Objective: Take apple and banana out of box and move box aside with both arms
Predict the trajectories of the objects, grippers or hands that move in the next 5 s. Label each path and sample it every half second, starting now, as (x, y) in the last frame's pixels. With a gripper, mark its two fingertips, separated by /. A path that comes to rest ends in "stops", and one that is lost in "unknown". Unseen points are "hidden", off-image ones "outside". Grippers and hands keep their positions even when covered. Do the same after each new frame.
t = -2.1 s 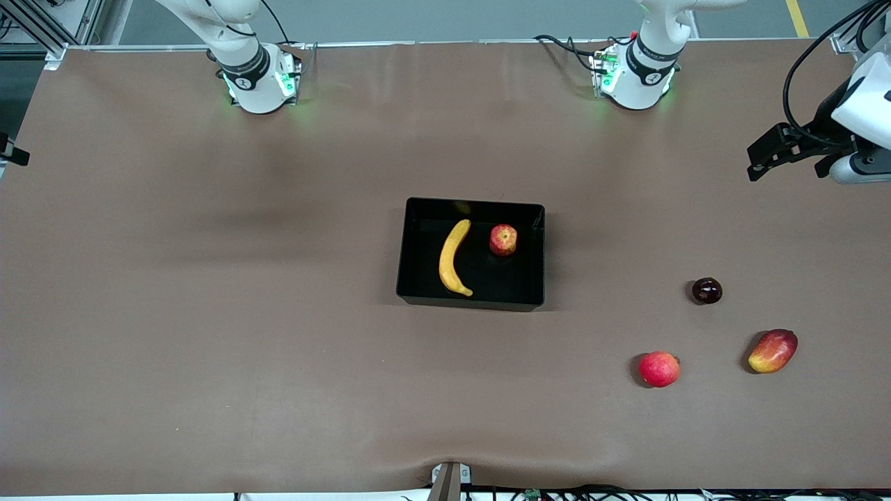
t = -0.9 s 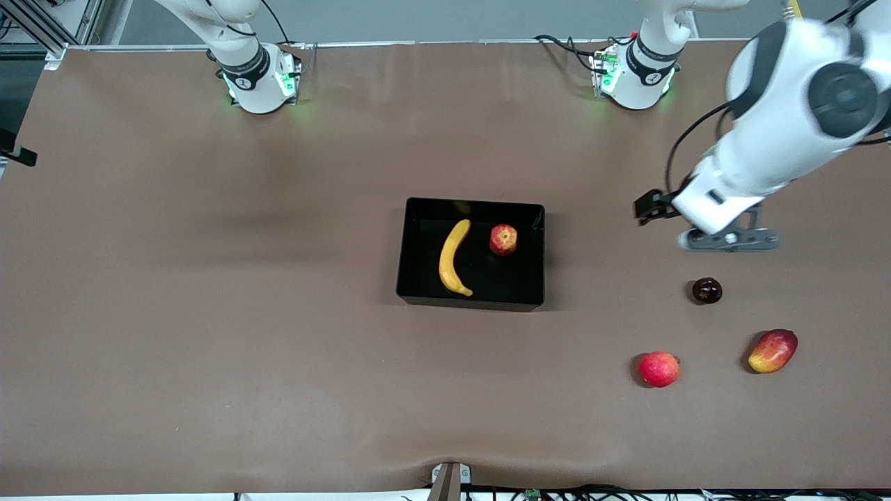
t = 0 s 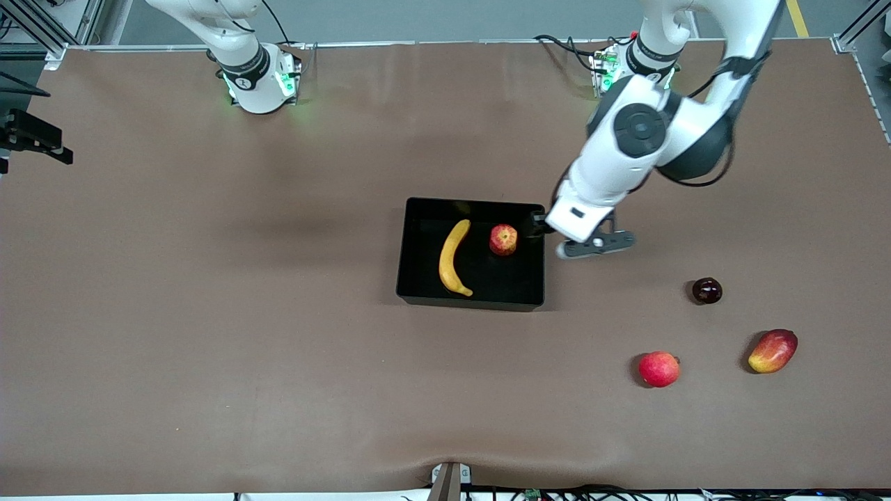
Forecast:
red-yellow apple: (503, 239) (503, 239) hidden (503, 239) (503, 239) hidden hidden (639, 302) (672, 320) (674, 326) (679, 326)
robot's left gripper: (531, 239)/(572, 232) (489, 237)/(528, 233) (483, 235)/(521, 233) (483, 239)/(519, 238) (486, 241)/(510, 240) (489, 251)/(516, 249) (548, 280)/(579, 278) (633, 297)/(664, 300) (659, 316)/(688, 320) (657, 324)/(684, 327) (663, 324)/(690, 327)
robot's right gripper: (11, 168)/(71, 159) (35, 158)/(92, 164) (33, 157)/(90, 164) (33, 157)/(90, 164) (33, 157)/(89, 165) (35, 158)/(91, 166) (35, 159)/(91, 166) (37, 160)/(93, 167) (41, 162)/(96, 169) (44, 163)/(99, 170) (71, 174)/(123, 181)

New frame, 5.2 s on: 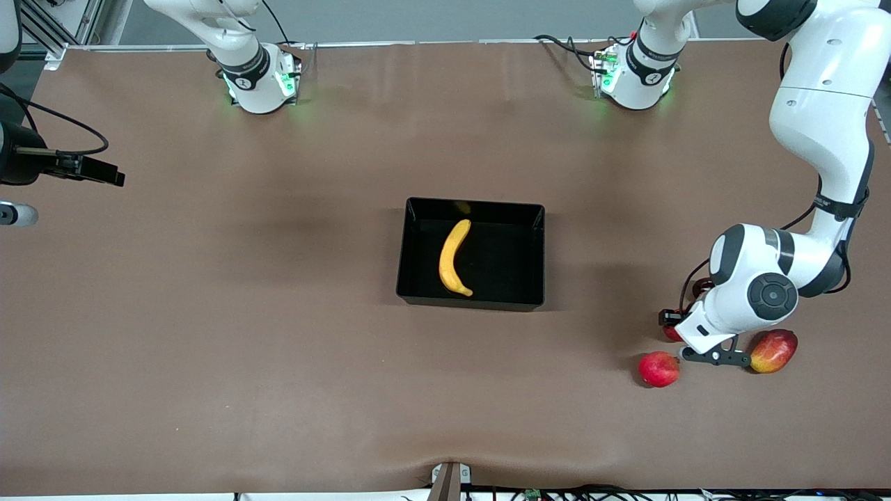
yellow banana: (454, 257) (454, 257) (454, 257) (454, 257) (454, 258) (454, 260) (454, 262) (460, 265) (505, 282) (602, 321) (654, 337)
robot's left gripper: (667, 324)/(693, 326) (667, 326)/(707, 329) (641, 311)/(686, 315) (534, 277)/(576, 277) (452, 258)/(491, 261) (431, 259)/(467, 262) (440, 262)/(460, 264) (438, 268)/(452, 269) (482, 278)/(499, 280) (593, 319)/(611, 322) (677, 334)/(693, 339)
robot's right gripper: (70, 173)/(121, 180) (68, 171)/(119, 179) (73, 172)/(123, 180) (74, 173)/(124, 181) (74, 173)/(124, 181) (74, 172)/(124, 180) (74, 173)/(123, 181) (75, 174)/(124, 183) (109, 190)/(153, 196) (169, 190)/(208, 189) (264, 223)/(301, 218)

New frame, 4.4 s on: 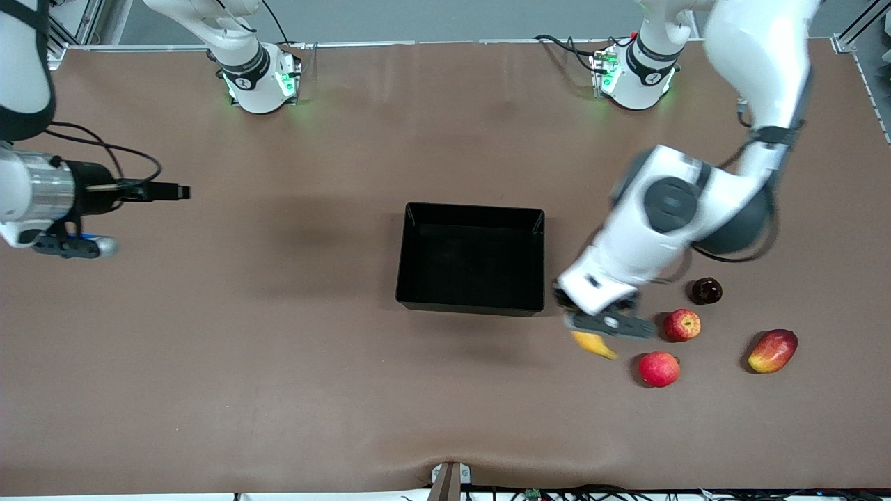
yellow banana: (590, 317) (642, 333) (694, 350) (722, 360) stops
black box: (471, 259) (471, 259) (471, 259) (471, 259) (471, 259) (468, 258) (457, 256) (446, 254) (369, 266) (298, 275) (248, 279)
robot's left gripper: (567, 311)/(585, 313) (664, 333)/(681, 337) (702, 344)/(718, 352) (706, 353)/(721, 360) (699, 354)/(713, 361) (704, 356)/(743, 373) (707, 333)/(753, 346) (685, 290)/(735, 298) (688, 253)/(742, 256) (709, 234)/(768, 234) (736, 219)/(799, 216)
robot's right gripper: (149, 190)/(189, 191) (249, 213)/(287, 207) (314, 243)/(350, 236) (346, 243)/(382, 237) (385, 245)/(421, 243) (397, 249)/(421, 249) (407, 248)/(409, 248) (386, 240)/(388, 240) (311, 235)/(313, 236) (207, 274)/(209, 275) (143, 275)/(144, 276)

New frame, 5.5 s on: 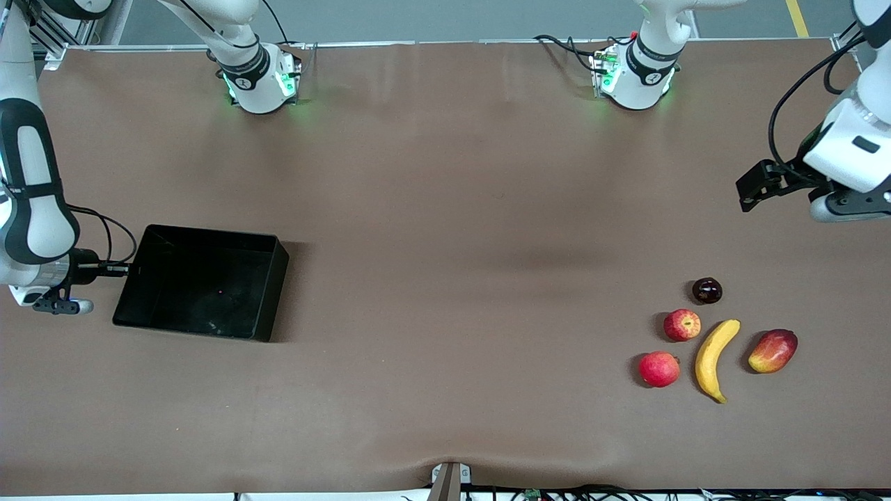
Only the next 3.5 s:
robot's right gripper: (143, 271)/(145, 271) (141, 269)/(155, 269) (105, 294)/(137, 287) (73, 331)/(118, 315) (39, 266)/(88, 255) (40, 168)/(93, 171) (29, 162)/(90, 160) (20, 159)/(78, 159)

